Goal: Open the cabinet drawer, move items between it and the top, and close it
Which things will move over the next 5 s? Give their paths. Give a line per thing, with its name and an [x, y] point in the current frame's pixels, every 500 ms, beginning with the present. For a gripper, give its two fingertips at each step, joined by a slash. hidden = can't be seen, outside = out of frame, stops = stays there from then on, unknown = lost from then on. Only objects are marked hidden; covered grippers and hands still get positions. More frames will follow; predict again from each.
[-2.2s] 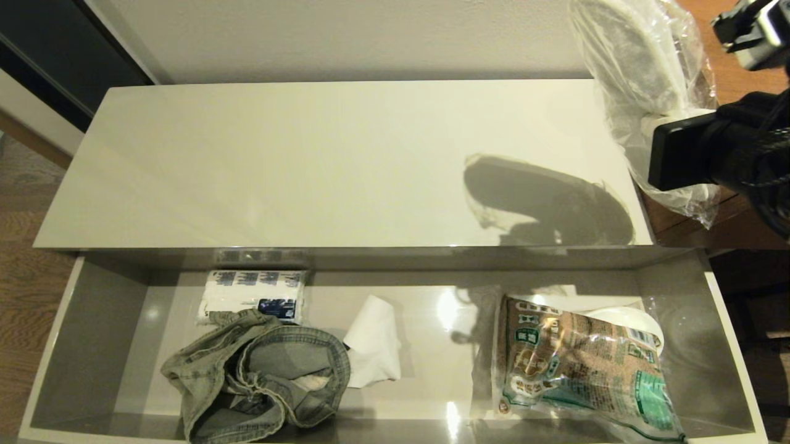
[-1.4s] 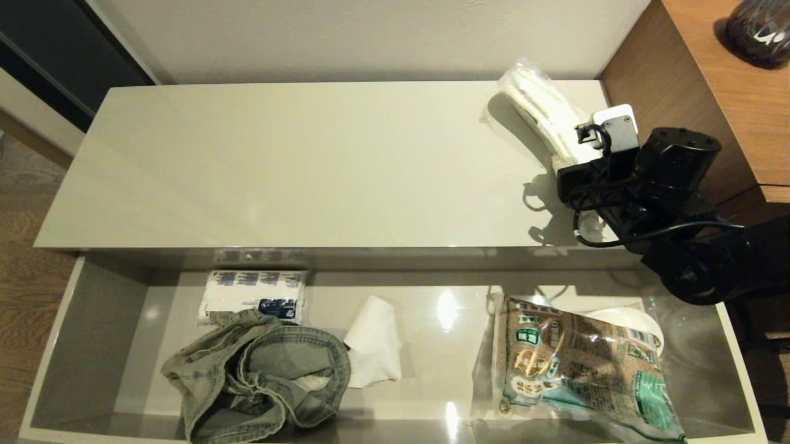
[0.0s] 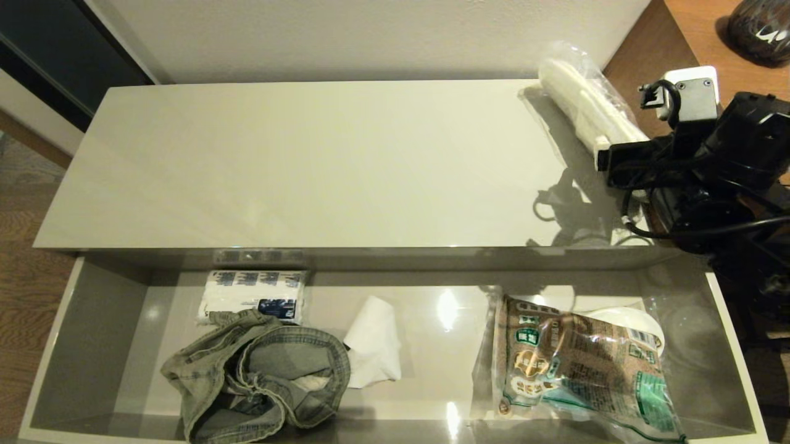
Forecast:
white slippers in plastic wrap: [602, 126] [606, 127] [564, 152] stops
robot's right gripper: [592, 143]/[677, 132] [616, 114]/[712, 106] [702, 83]/outside [735, 87]/outside outside outside outside outside outside outside outside

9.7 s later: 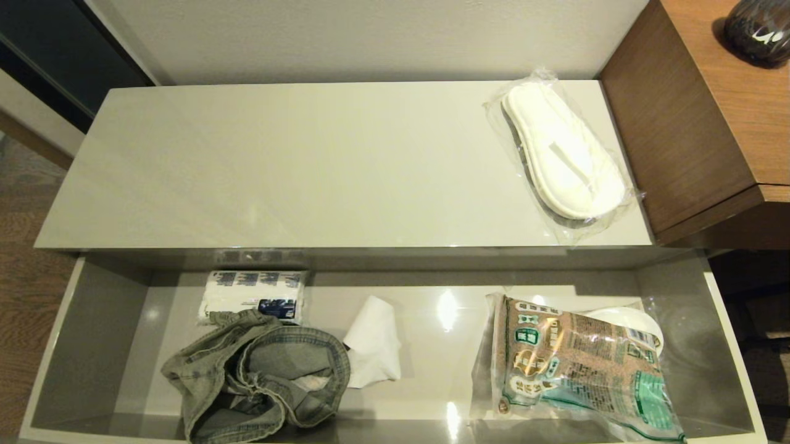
grey-green denim shorts: [255, 376] [255, 376] [255, 376] [255, 376] [255, 376] [255, 376] [255, 376] [260, 376] [266, 345] [269, 319] [270, 319]
glossy cabinet drawer: [394, 353] [394, 353] [394, 353] [394, 353] [394, 353] [394, 353] [394, 353] [397, 353] [401, 335] [400, 312] [401, 312]
robot's left gripper: outside outside [22, 425]/[25, 425] outside outside outside/[188, 443] outside/[194, 441] outside/[204, 416] [191, 390]/[239, 356] [198, 390]/[249, 354] [211, 383]/[258, 347]

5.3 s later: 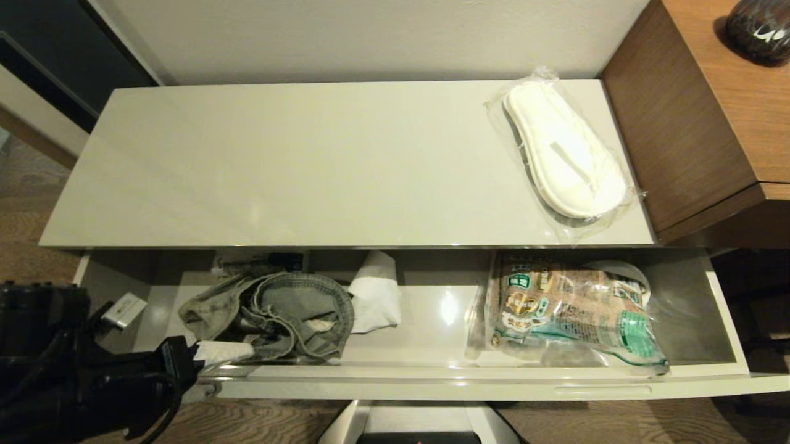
grey-green denim shorts: [268, 319] [266, 319] [265, 319] [265, 319] [265, 319] [263, 326] [259, 345] [253, 320] [223, 277] [168, 188] [229, 163]
glossy cabinet drawer: [399, 312] [396, 313] [396, 313] [396, 313] [396, 313] [395, 318] [395, 338] stops
robot's left gripper: [221, 382]/[263, 345] [214, 378]/[255, 341] [190, 373]/[240, 335] [169, 342]/[226, 305] [205, 316]/[258, 285] [222, 344]/[275, 317] [237, 332]/[261, 320] [229, 276]/[234, 273] [197, 209]/[201, 205] outside [230, 47]/[233, 42]

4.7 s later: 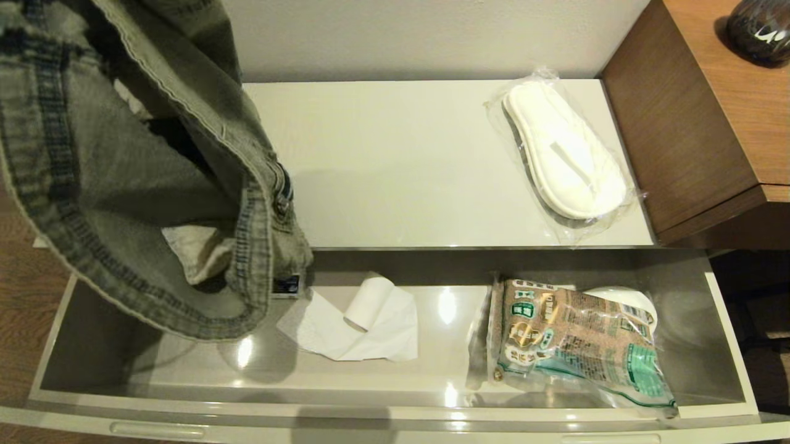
grey-green denim shorts: [148, 154] [270, 168] [298, 169] [278, 164] [258, 159] [260, 157] [270, 157] [274, 158] stops
robot's left gripper: outside [270, 111]/[274, 108] [280, 175]/[283, 173] [242, 179]/[245, 176] [225, 199]/[229, 195] [226, 198]/[239, 183] [224, 159]/[248, 130] [183, 113]/[220, 62] [119, 126]/[157, 88] outside outside

